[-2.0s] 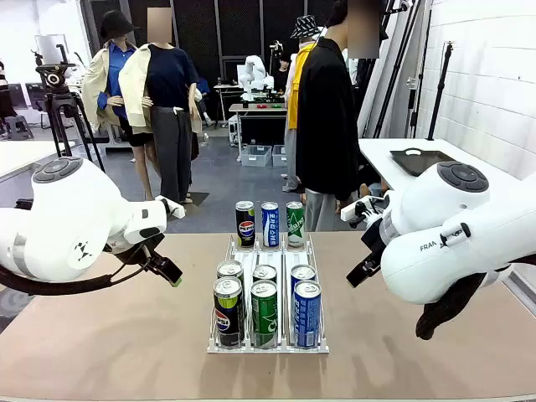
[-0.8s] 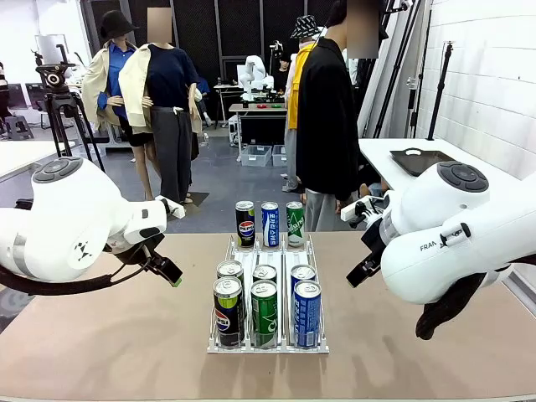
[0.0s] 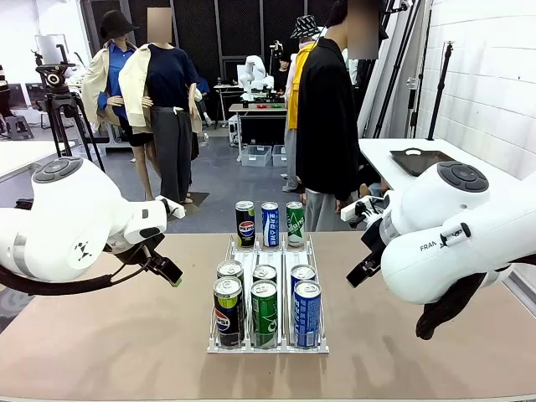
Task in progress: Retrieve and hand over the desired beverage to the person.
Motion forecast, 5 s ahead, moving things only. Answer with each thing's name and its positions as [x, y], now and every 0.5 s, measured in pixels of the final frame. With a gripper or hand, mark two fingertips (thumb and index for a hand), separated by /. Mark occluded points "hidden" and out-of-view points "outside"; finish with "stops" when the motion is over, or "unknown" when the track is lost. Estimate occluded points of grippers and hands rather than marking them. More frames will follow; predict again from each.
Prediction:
black serving tray: [427, 163] [427, 163] [427, 163] [427, 163] [397, 147] [337, 149] [315, 161] [294, 173] [273, 185] [272, 187] [271, 192]
hand on the left: [351, 208]/[345, 215] [358, 201]/[353, 209] outside outside [387, 142]/[384, 155] [302, 142]/[295, 157] [279, 155]/[270, 168] [257, 167]/[245, 179] [234, 179]/[220, 190] [231, 181]/[218, 193] [224, 186]/[216, 197]
hand on the right: outside outside outside outside [401, 124]/[400, 136] [369, 128]/[373, 140] [353, 143]/[357, 155] [336, 158]/[342, 170] [319, 173]/[327, 185] [319, 175]/[325, 186] [321, 175]/[330, 193]
robot's left gripper: [177, 283]/[151, 268] [172, 260]/[147, 248] [159, 220]/[142, 214] [134, 207]/[126, 216] [78, 192]/[74, 214] [63, 173]/[62, 200] [65, 168]/[64, 195] stops
robot's right gripper: [379, 264]/[352, 283] [394, 242]/[367, 258] [392, 204]/[363, 211] [407, 194]/[385, 187] [462, 199]/[453, 178] [502, 210]/[501, 185] [503, 204]/[507, 178] stops

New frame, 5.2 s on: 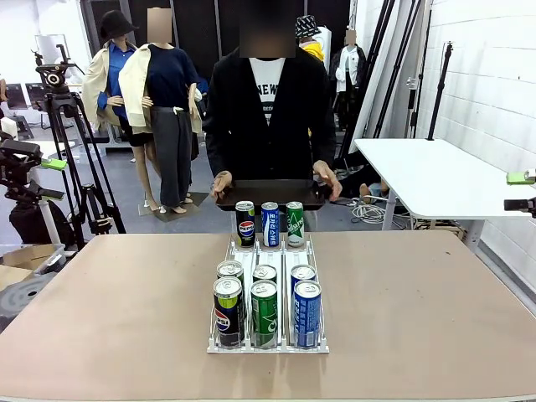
green Chilsung cider can: [295, 224] [295, 224] [295, 224] [296, 203] [298, 165] [301, 143] [302, 140] [301, 141] [301, 143] [300, 186] [296, 224]
hand on the right: [322, 175]/[334, 197] [304, 192]/[319, 211] [289, 206]/[307, 222] [288, 198]/[308, 200] [288, 164]/[309, 156] [290, 143]/[312, 132] [290, 140]/[313, 130] [289, 141]/[312, 132] [289, 143]/[312, 134] [289, 184]/[311, 179] [289, 212]/[307, 220]

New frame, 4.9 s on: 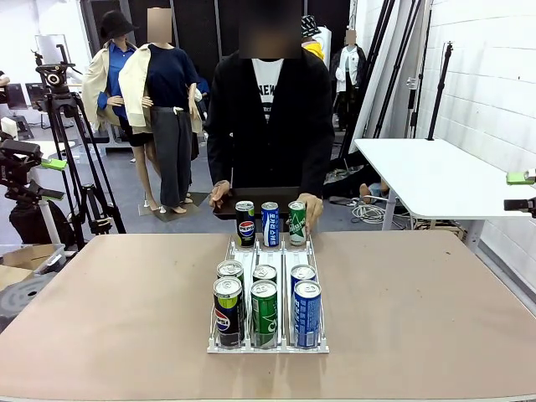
hand on the right: [290, 211]/[308, 219] [296, 209]/[316, 219] [312, 201]/[328, 210] [315, 196]/[321, 201] [316, 195]/[322, 201] [319, 191]/[324, 198] [321, 189]/[327, 197] stops
robot's left gripper: [65, 169]/[64, 196] [65, 169]/[64, 196] [65, 169]/[64, 196] [65, 169]/[64, 196] [65, 169]/[64, 196] [65, 169]/[64, 196] [66, 165]/[65, 193] [47, 138]/[52, 173] [82, 124]/[80, 157] [127, 131]/[116, 155] [181, 154]/[160, 166]

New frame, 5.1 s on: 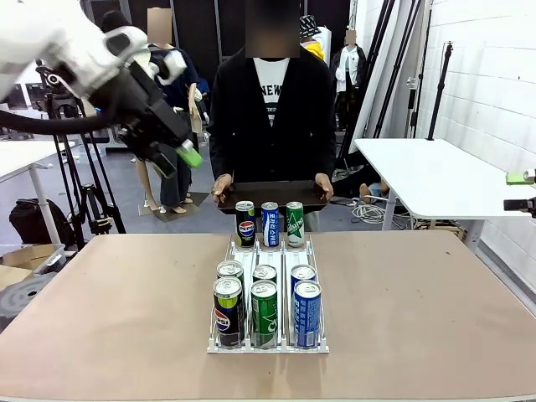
robot's left gripper: [194, 163]/[171, 172] [235, 189]/[207, 189] [249, 216]/[217, 204] [268, 243]/[231, 229] [284, 269]/[240, 256] [291, 279]/[246, 269] [295, 297]/[251, 285] [292, 301]/[252, 289] [293, 296]/[253, 285] [289, 292]/[251, 282] [287, 295]/[250, 283]

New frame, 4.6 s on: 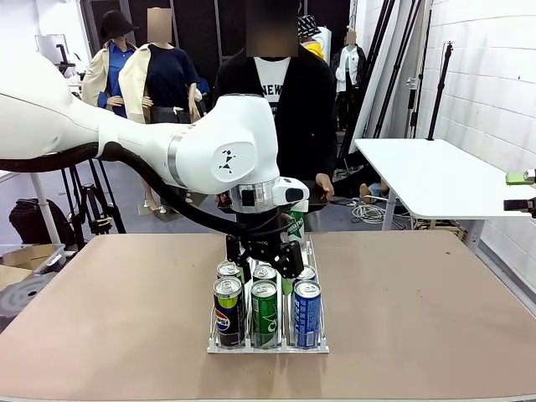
robot's left gripper: [288, 292]/[250, 281] [287, 295]/[250, 284] [286, 296]/[250, 284] [286, 297]/[251, 286] [286, 299]/[251, 288] [286, 301]/[251, 290] [286, 304]/[251, 293] [284, 305]/[254, 295] [278, 303]/[257, 295] stops

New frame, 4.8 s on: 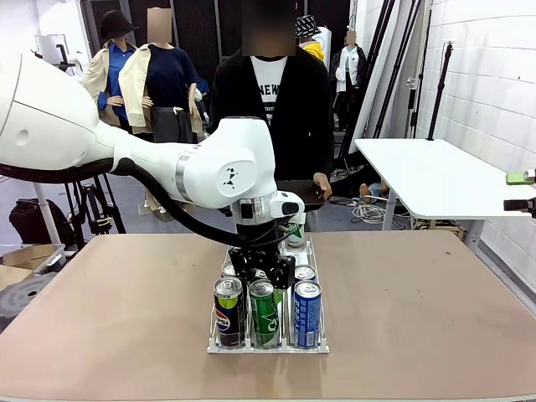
green Chilsung cider can: [264, 313] [261, 305] [258, 297] [244, 266] [229, 238] [199, 223] [145, 203] [106, 206] stops
green Chilsung cider can: [265, 296] [265, 297] [265, 298] [265, 307] [265, 314] stops
robot's left gripper: [278, 302]/[257, 295] [275, 301]/[254, 294] [270, 283]/[248, 277] [255, 249]/[233, 244] [244, 224]/[223, 219] [215, 209]/[194, 205] [155, 187]/[133, 184] [116, 190]/[98, 187] stops

